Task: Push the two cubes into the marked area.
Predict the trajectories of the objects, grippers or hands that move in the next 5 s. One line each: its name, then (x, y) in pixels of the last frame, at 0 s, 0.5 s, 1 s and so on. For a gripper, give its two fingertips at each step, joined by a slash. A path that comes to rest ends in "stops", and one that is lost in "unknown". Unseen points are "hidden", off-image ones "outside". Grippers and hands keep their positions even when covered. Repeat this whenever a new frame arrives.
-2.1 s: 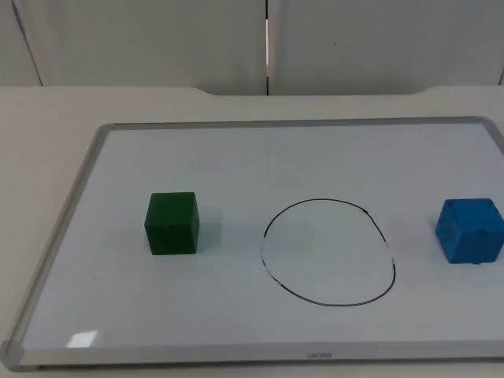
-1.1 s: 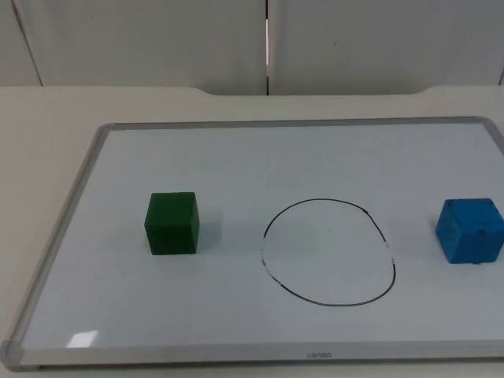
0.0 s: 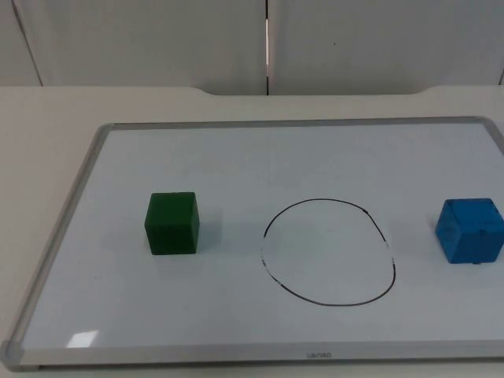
green cube: (172, 223) (172, 223) (172, 223) (172, 223) (172, 223) (172, 223) (172, 223) (172, 223) (177, 223) (187, 223) (194, 223)
robot's left gripper: outside outside outside (35, 103)/(35, 103) (63, 130)/(63, 130) (65, 130)/(65, 130) (95, 171)/(95, 171) (103, 205)/(103, 205) (138, 223)/(138, 223) (158, 226)/(158, 226) (164, 222)/(164, 222)

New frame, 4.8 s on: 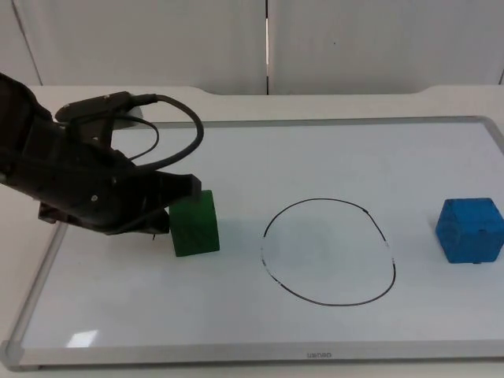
green cube: (194, 223) (195, 223) (204, 222) (218, 223) (226, 224) (236, 225) (251, 227) (259, 228) (267, 230) (278, 233) (288, 237)
robot's left gripper: (165, 226)/(165, 226) (170, 227)/(170, 227) (182, 218)/(182, 218) (191, 216)/(191, 216) (201, 219)/(201, 219) (207, 239)/(207, 239) (232, 233)/(232, 233) (235, 224)/(235, 224) (250, 230)/(250, 230) (255, 224)/(255, 224) (264, 230)/(264, 230)

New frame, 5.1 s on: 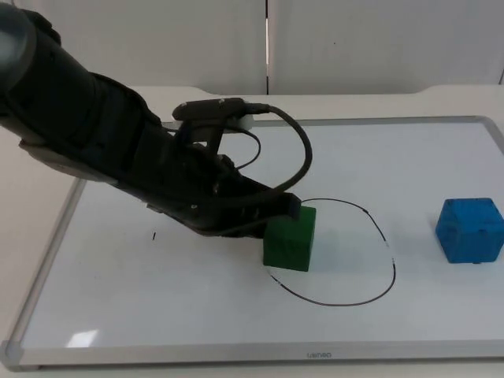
green cube: (290, 238) (300, 241) (307, 243) stops
robot's left gripper: (268, 232)/(268, 232) (275, 237)/(275, 237) (282, 238)/(282, 238) (269, 200)/(269, 200) outside outside outside outside outside outside outside

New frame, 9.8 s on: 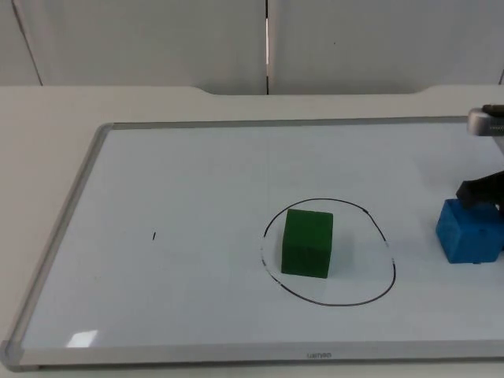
blue cube: (470, 231) (462, 232) (455, 234) (449, 234) (437, 234) (418, 235) (397, 239) (386, 241) (368, 245) (358, 246) (358, 246)
robot's right gripper: outside outside outside outside (489, 242)/(489, 242) (473, 231)/(473, 231) (450, 232)/(451, 232) (449, 232)/(449, 232) (423, 232)/(423, 232) (414, 236)/(414, 236) (457, 162)/(457, 162)

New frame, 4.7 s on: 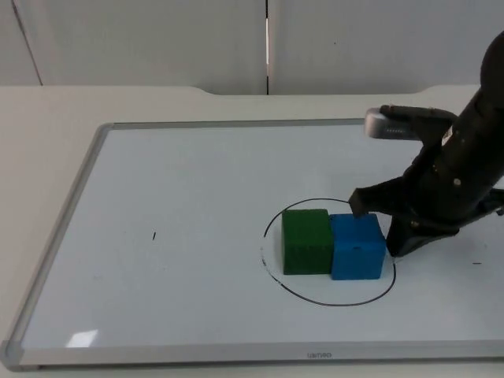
robot's right gripper: (423, 238)/(423, 238) (487, 76)/(487, 76) outside outside outside outside outside outside outside outside outside

